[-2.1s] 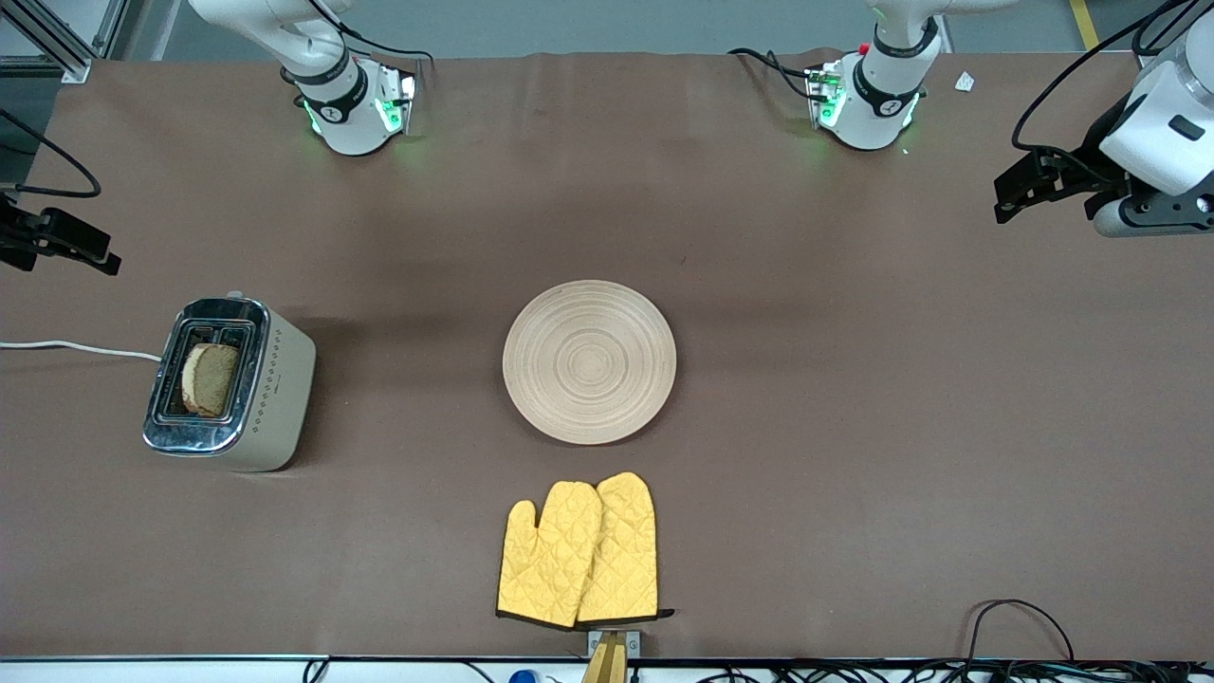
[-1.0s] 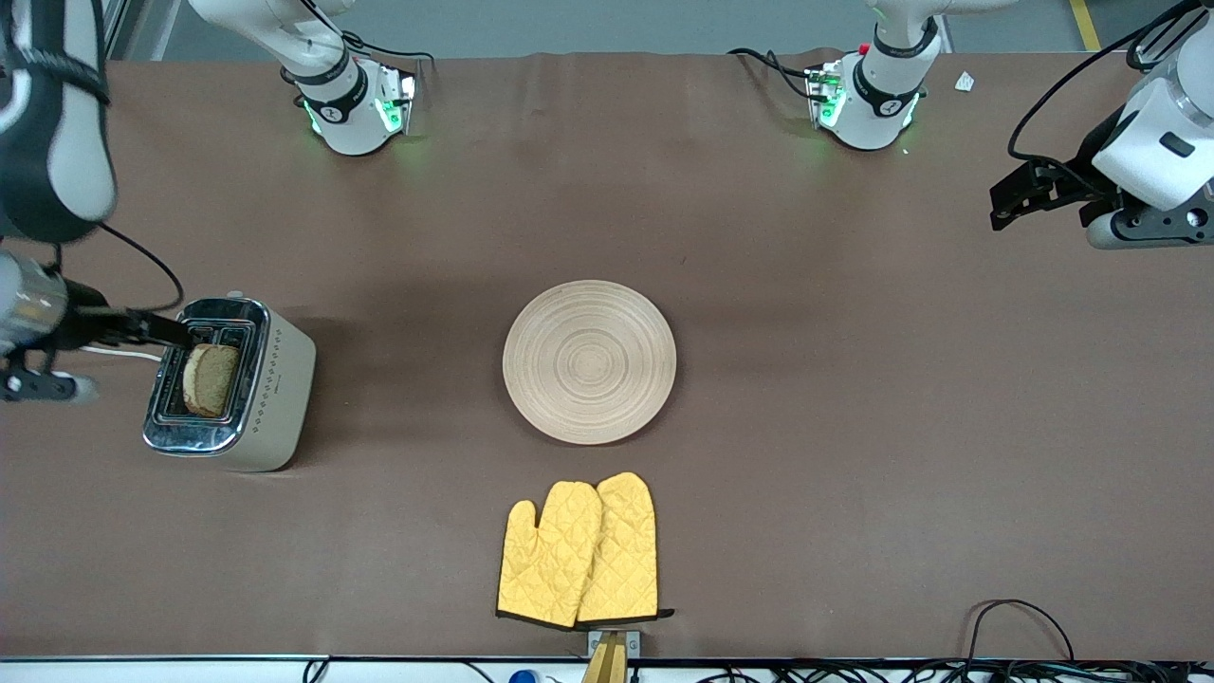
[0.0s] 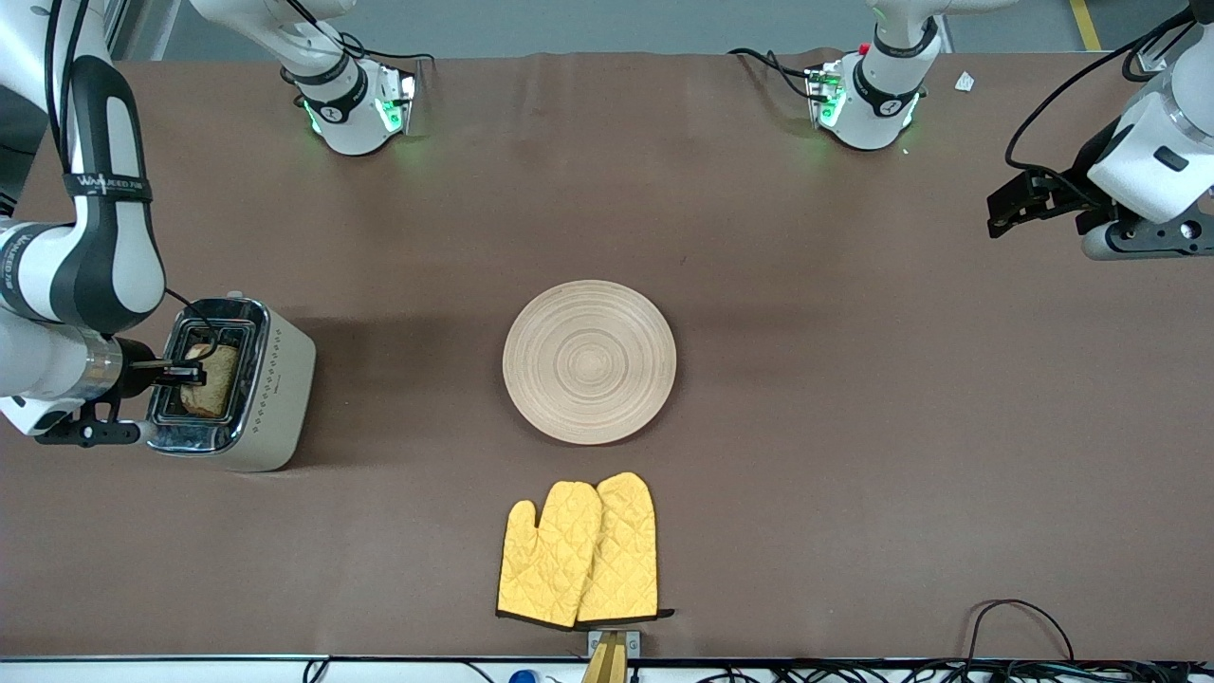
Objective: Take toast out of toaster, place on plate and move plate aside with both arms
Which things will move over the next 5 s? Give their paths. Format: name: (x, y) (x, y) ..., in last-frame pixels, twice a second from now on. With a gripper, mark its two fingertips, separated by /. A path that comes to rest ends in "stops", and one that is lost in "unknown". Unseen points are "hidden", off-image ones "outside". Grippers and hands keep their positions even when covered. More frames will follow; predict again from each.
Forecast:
slice of toast: (212, 379) (281, 360) (375, 347) (537, 352) (606, 353) (578, 370) stops
robot's left gripper: (994, 230)/(1074, 228) (995, 230)/(1076, 227) (995, 230)/(1076, 227) (994, 231)/(1074, 229) (985, 236)/(1064, 234) (973, 247)/(1051, 246) (890, 294)/(959, 300) (807, 349)/(857, 365) (742, 370)/(775, 389) (703, 372)/(725, 387) (677, 369)/(695, 380)
robot's right gripper: (191, 378)/(199, 378) (189, 345)/(194, 345) (350, 341)/(354, 340) (517, 346)/(521, 346) (591, 346)/(597, 346) (505, 380)/(544, 381) (354, 394)/(404, 399) (192, 377)/(250, 380) (89, 343)/(153, 343) (21, 283)/(96, 282) (30, 263)/(105, 262)

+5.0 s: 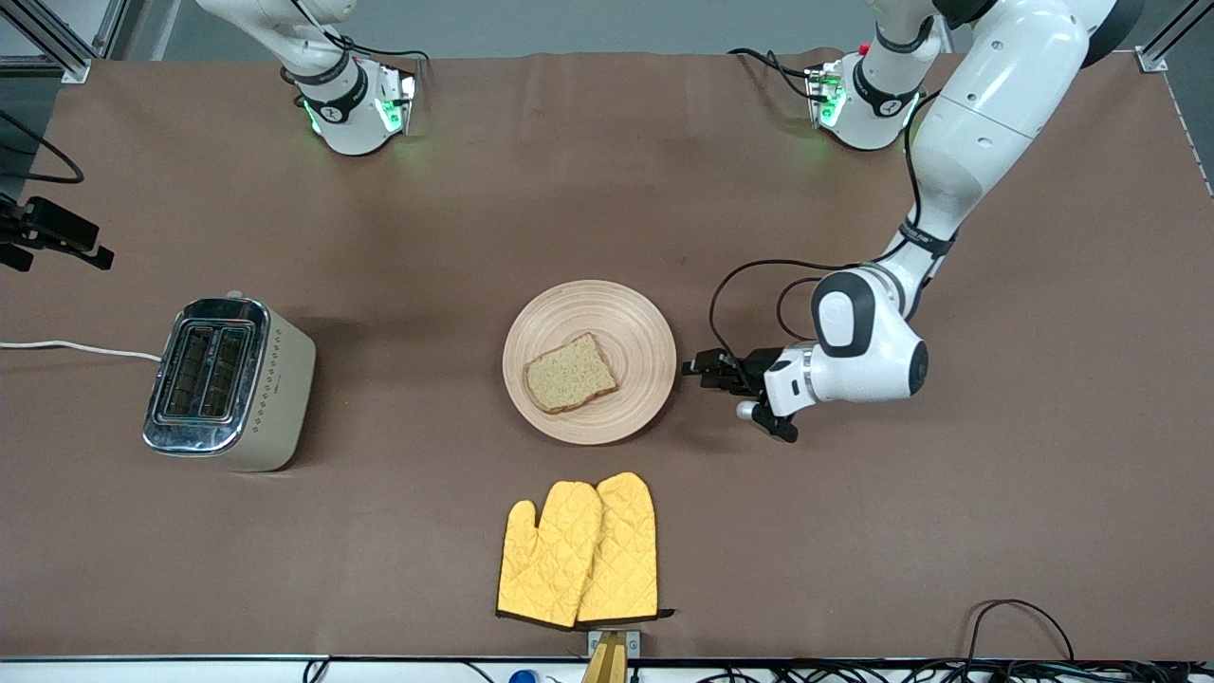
slice of toast: (571, 374) (569, 374) (567, 374) (566, 382) (658, 401) (769, 422) (860, 437) (882, 431) stops
round wooden plate: (590, 362) (588, 362) (586, 361) (585, 369) (677, 387) (788, 407) (879, 421) (897, 414) stops
robot's left gripper: (680, 369)/(699, 381) (658, 364)/(672, 372) (654, 365)/(661, 368) (653, 367)/(656, 369) (709, 400)/(711, 402) (878, 417)/(880, 418) (969, 407)/(971, 408) (972, 398)/(974, 400) (1004, 410)/(1026, 421) (1012, 411)/(1057, 422) (986, 348)/(1049, 355)

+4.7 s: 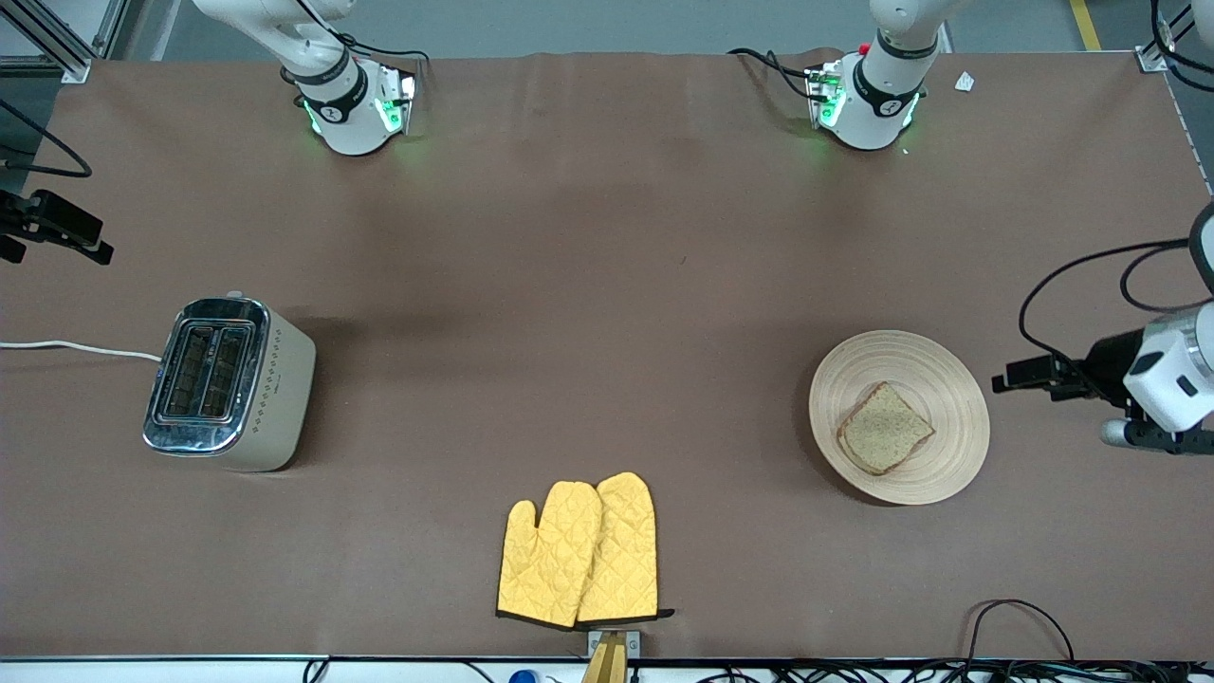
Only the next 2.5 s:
robot's left gripper: (996, 386)/(1050, 393) (985, 314)/(1056, 322) (1017, 280)/(1100, 284) (1012, 222)/(1097, 222) (1006, 203)/(1090, 202) (1002, 202)/(1084, 202)

